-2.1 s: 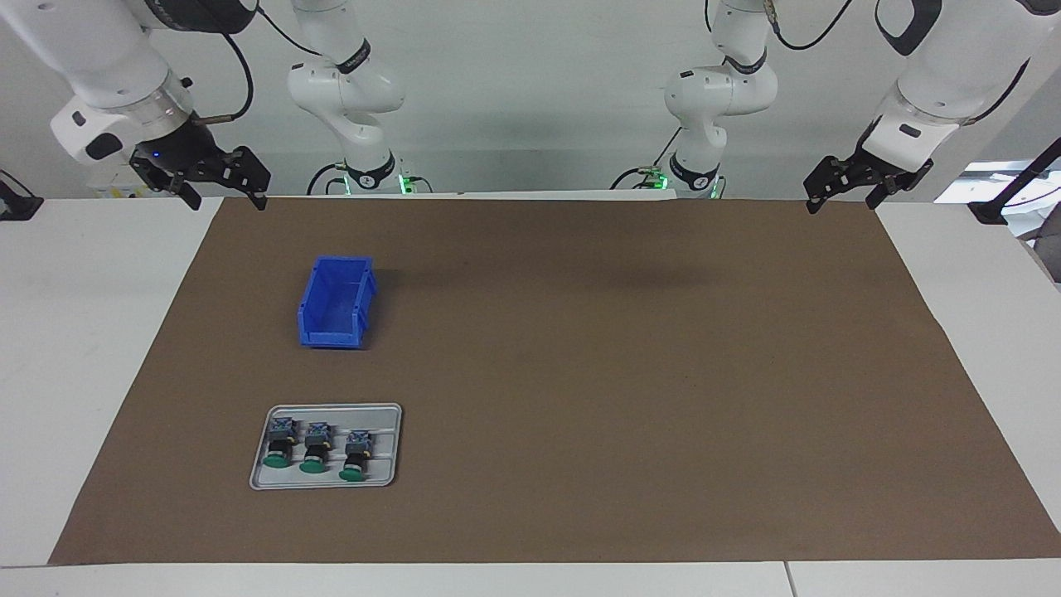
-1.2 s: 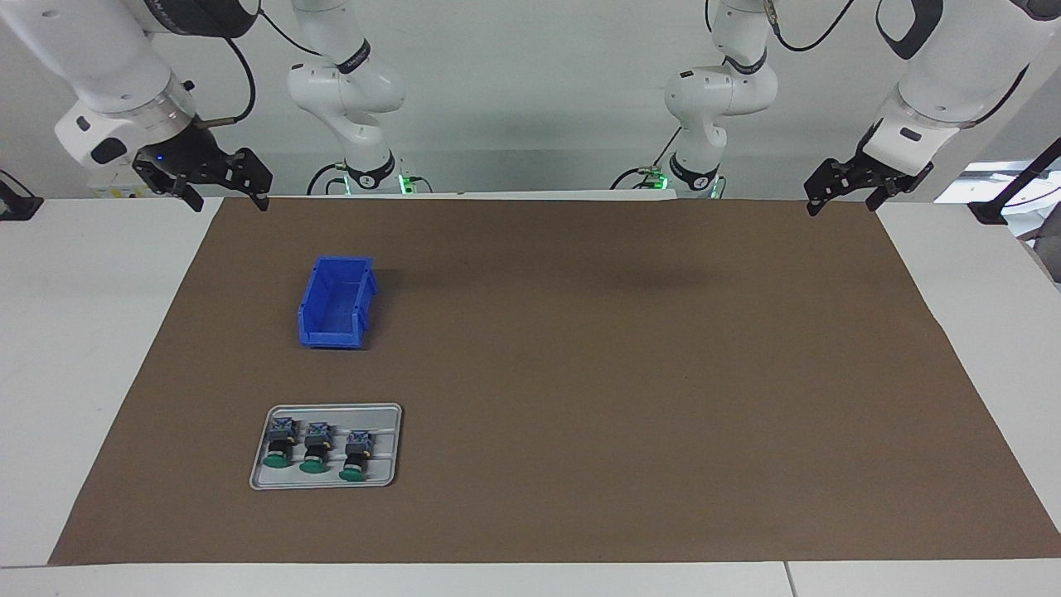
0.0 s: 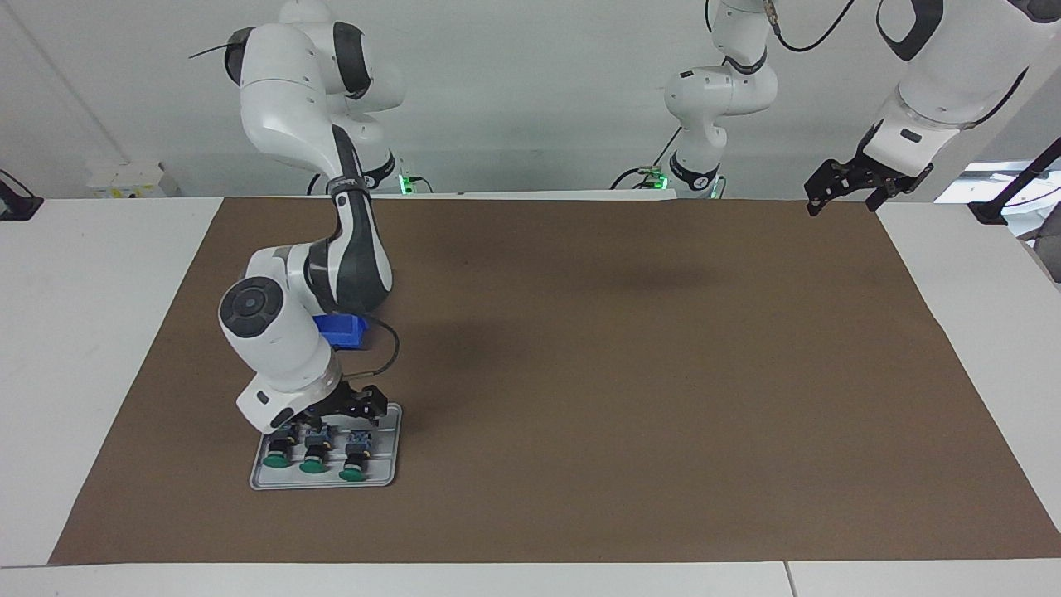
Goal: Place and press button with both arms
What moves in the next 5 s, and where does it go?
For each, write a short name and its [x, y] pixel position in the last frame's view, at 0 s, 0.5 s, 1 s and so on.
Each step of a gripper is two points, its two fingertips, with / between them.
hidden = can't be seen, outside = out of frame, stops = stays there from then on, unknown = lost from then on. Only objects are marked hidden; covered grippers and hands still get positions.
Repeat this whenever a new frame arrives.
green push button: [356, 454] [356, 454] [356, 454] [356, 454] [356, 454] [356, 454] [358, 454] [363, 454] [426, 423] [534, 359] [565, 340]
robot's right gripper: [320, 426]/[373, 421] [319, 442]/[371, 438] [325, 447]/[375, 444] [326, 449]/[375, 445] [325, 452]/[373, 446] [328, 452]/[375, 446] [339, 452]/[379, 446] [351, 451]/[373, 447] [413, 415]/[434, 416] [532, 348]/[549, 359] [570, 331]/[575, 349]

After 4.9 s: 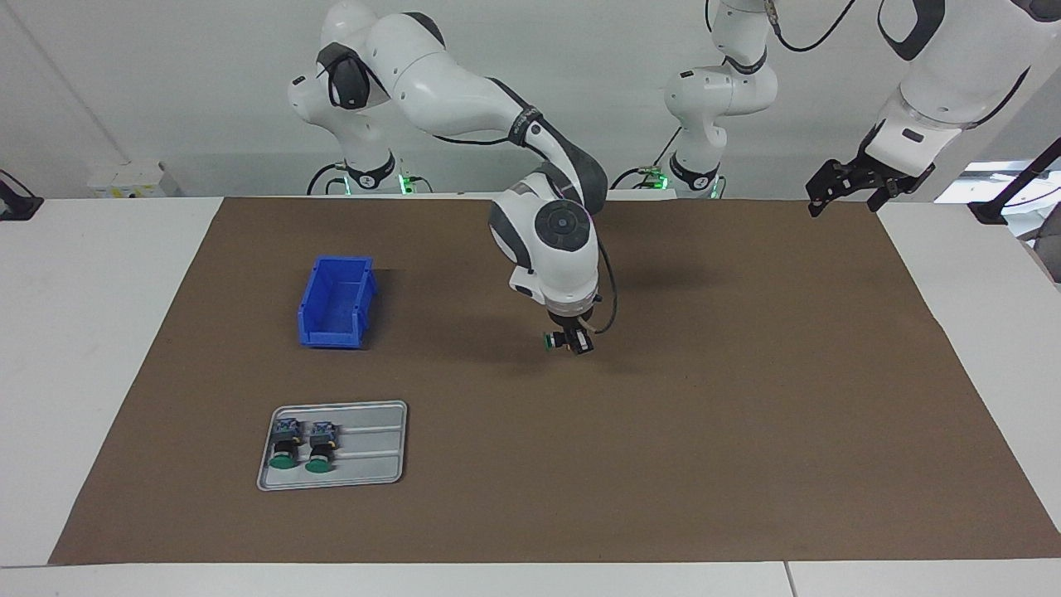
robot's left gripper: [817, 211]/[872, 205] [817, 211]/[872, 205] [816, 212]/[870, 206] [808, 218]/[856, 202] [732, 251]/[762, 221] [647, 307]/[660, 268] [585, 332]/[591, 294] [562, 345]/[567, 308] [555, 353]/[559, 317] [553, 353]/[556, 328] [553, 349]/[555, 335]
robot's right gripper: [568, 331]/[575, 349] [569, 339]/[572, 357] [542, 326]/[551, 368] [378, 276]/[411, 310] [248, 236]/[305, 245] [205, 202]/[263, 208] [209, 201]/[267, 206] [181, 197]/[239, 202] [191, 201]/[248, 204] stops

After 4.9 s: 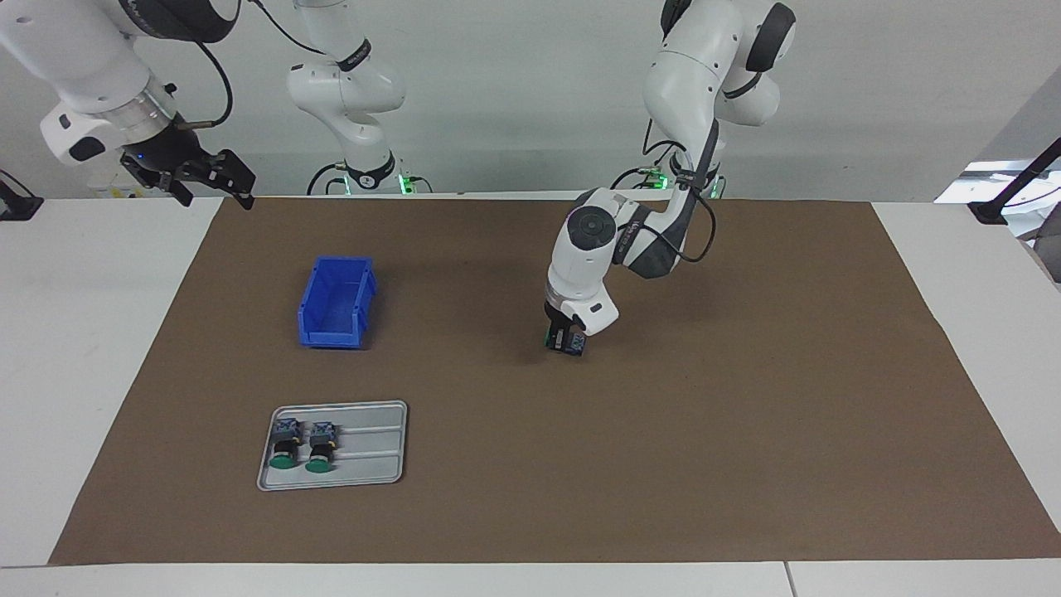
green push button: [565, 343] [571, 343] [600, 331] [615, 323] [623, 315] [630, 312] [629, 318] [627, 323] [620, 325] stops
robot's left gripper: [554, 348]/[555, 334] [557, 352]/[558, 338] [591, 339]/[590, 325] [607, 331]/[605, 316] [620, 322]/[616, 307] [626, 320]/[620, 306] [633, 324]/[626, 311] [625, 328]/[618, 315] [618, 329]/[612, 316] stops

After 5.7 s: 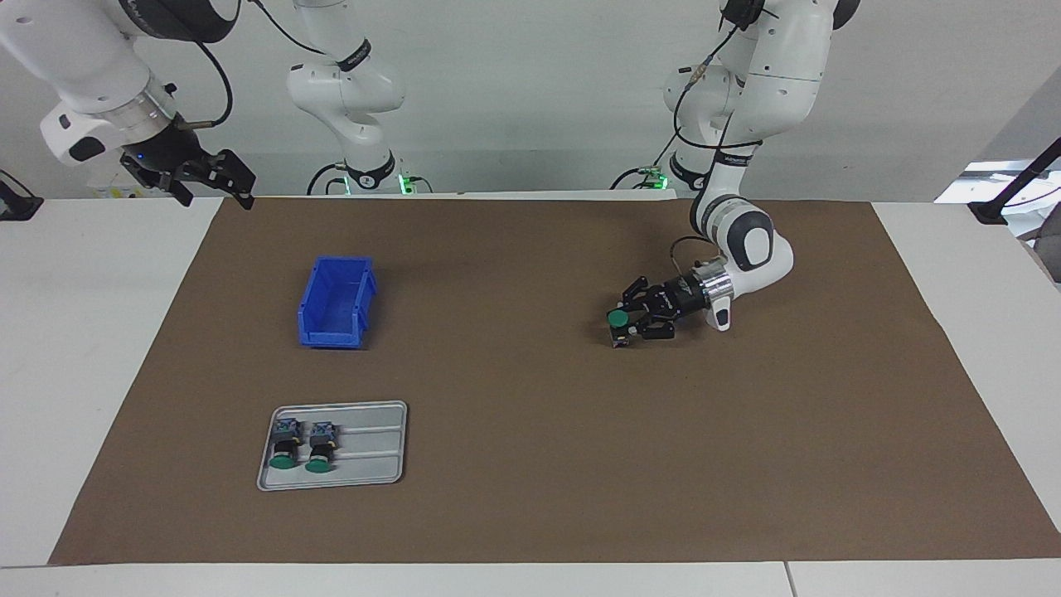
robot's left gripper: [618, 334]/[610, 319] [629, 342]/[611, 309] [631, 345]/[612, 310] [629, 350]/[610, 316] [638, 350]/[617, 316] [653, 338]/[633, 305] [679, 328]/[666, 295] [709, 315]/[709, 283] [702, 310]/[721, 283] [675, 297]/[689, 289] [647, 316]/[647, 316]

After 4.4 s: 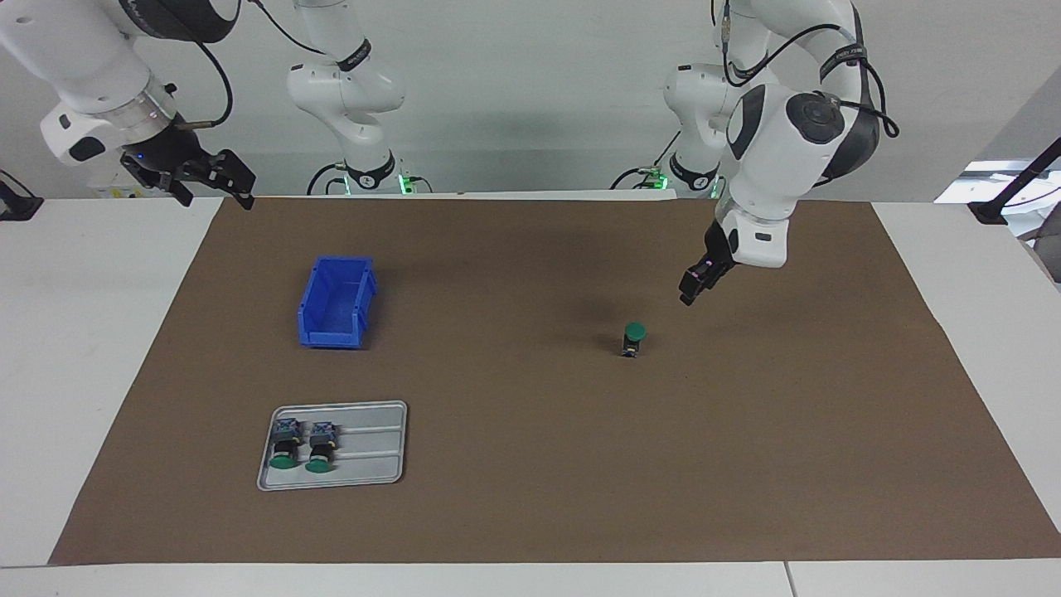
robot's left gripper: [685, 300]/[704, 286] [650, 311]/[650, 311] [644, 326]/[644, 326] [637, 329]/[638, 329] [638, 332]/[638, 332] [638, 332]/[638, 332] [648, 330]/[651, 329] [676, 311]/[701, 300] [742, 281]/[785, 267] [791, 237]/[838, 224] [808, 223]/[858, 214]

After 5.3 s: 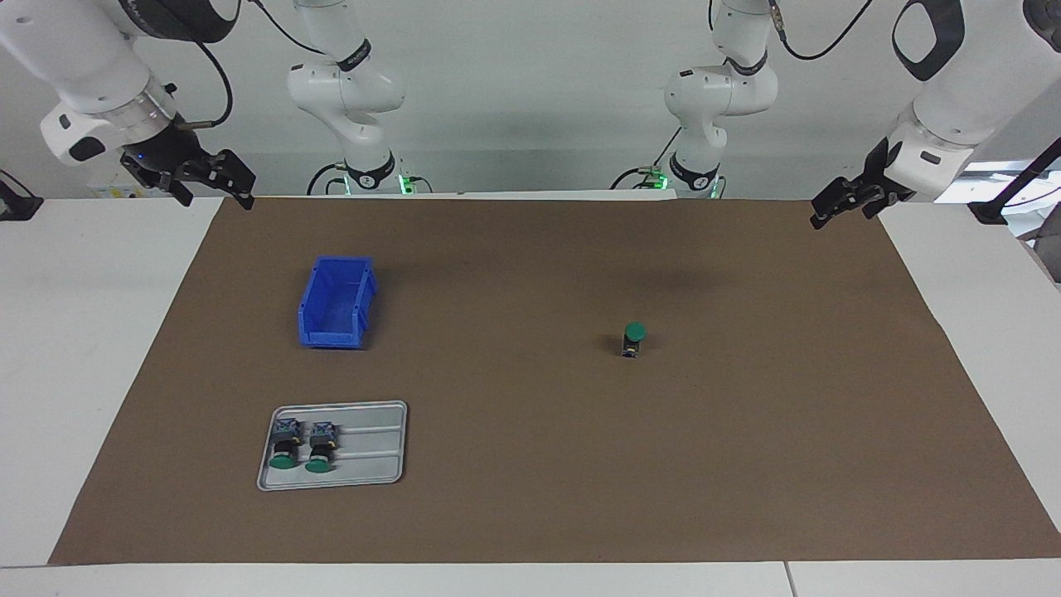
robot's right gripper: [191, 201]/[247, 204] [191, 201]/[247, 204] [191, 201]/[247, 204] [191, 201]/[247, 204] [191, 201]/[247, 204] [191, 201]/[247, 204] [191, 201]/[247, 204] [191, 201]/[247, 204] [191, 201]/[247, 204] [188, 202]/[245, 206] [278, 224]/[337, 224]

